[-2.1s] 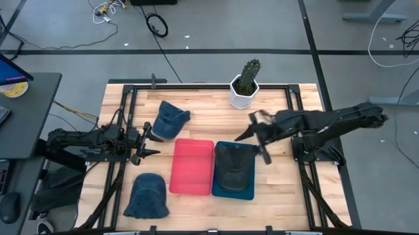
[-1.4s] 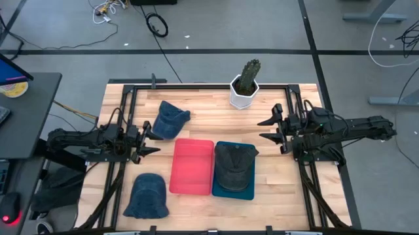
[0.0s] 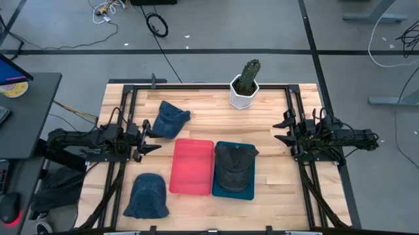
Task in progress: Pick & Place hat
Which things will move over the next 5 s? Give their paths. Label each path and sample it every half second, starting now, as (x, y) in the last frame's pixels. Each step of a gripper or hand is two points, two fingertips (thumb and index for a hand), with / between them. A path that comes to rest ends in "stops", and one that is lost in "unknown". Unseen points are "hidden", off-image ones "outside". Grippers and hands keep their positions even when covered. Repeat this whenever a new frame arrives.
robot's left gripper: (163, 137)/(161, 146) (163, 136)/(160, 146) (162, 135)/(159, 144) (154, 129)/(151, 139) (159, 119)/(159, 129) (168, 110)/(172, 119) (174, 103)/(177, 112) (175, 114)/(176, 122) (167, 114)/(169, 122) (168, 117)/(170, 124) (164, 122)/(165, 123)
robot's right gripper: (275, 136)/(273, 127) (269, 138)/(268, 129) (265, 138)/(265, 129) stops

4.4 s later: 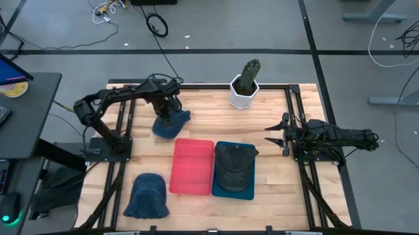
blue baseball cap: (170, 120) (167, 119) (166, 116) (182, 130) (194, 161) (193, 169) stops
robot's left gripper: (167, 117)/(169, 124) (166, 122)/(166, 122) (167, 116)/(167, 117) (183, 133)/(183, 133) (193, 162)/(193, 162) (193, 170)/(193, 170) (192, 168)/(194, 175) (174, 176)/(175, 185) (158, 195)/(159, 204) (152, 192)/(154, 201) (146, 191)/(147, 200)

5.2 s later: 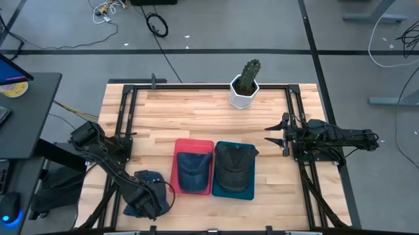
blue baseball cap: (147, 196) (145, 197) (155, 185) (167, 176) (180, 170) (191, 164) (193, 164) stops
robot's left gripper: (146, 190)/(146, 198) (144, 195)/(144, 195) (147, 184)/(147, 184) (168, 163)/(168, 163) (188, 157)/(188, 157) (192, 163)/(192, 163) (196, 157)/(196, 157) (196, 155)/(197, 158) (187, 157)/(190, 164) (181, 167)/(184, 172) (186, 170)/(186, 171)

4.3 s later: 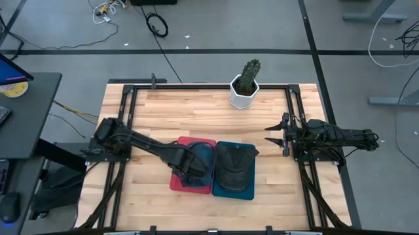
robot's left gripper: (180, 162)/(183, 168) (186, 171)/(187, 173) (180, 167)/(180, 167) (184, 172)/(184, 172) (184, 170)/(184, 170) (196, 170)/(196, 171) (221, 160)/(221, 161) (235, 155)/(235, 156) (234, 159)/(234, 160) (221, 144)/(221, 146) (208, 144)/(208, 146)

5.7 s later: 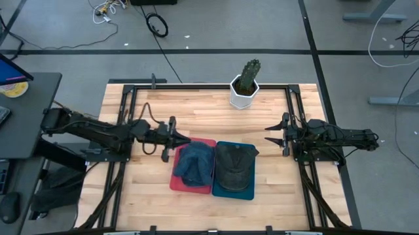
robot's left gripper: (192, 140)/(191, 142) (173, 143)/(172, 144) (167, 140)/(166, 141) (161, 141)/(161, 142) (162, 143)/(161, 145) stops

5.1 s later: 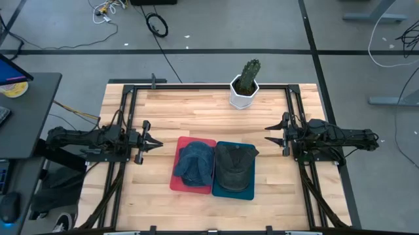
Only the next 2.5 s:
human hand: outside outside (0, 234)/(3, 227) (0, 218)/(3, 203) (0, 211)/(3, 196) (0, 211)/(3, 197)

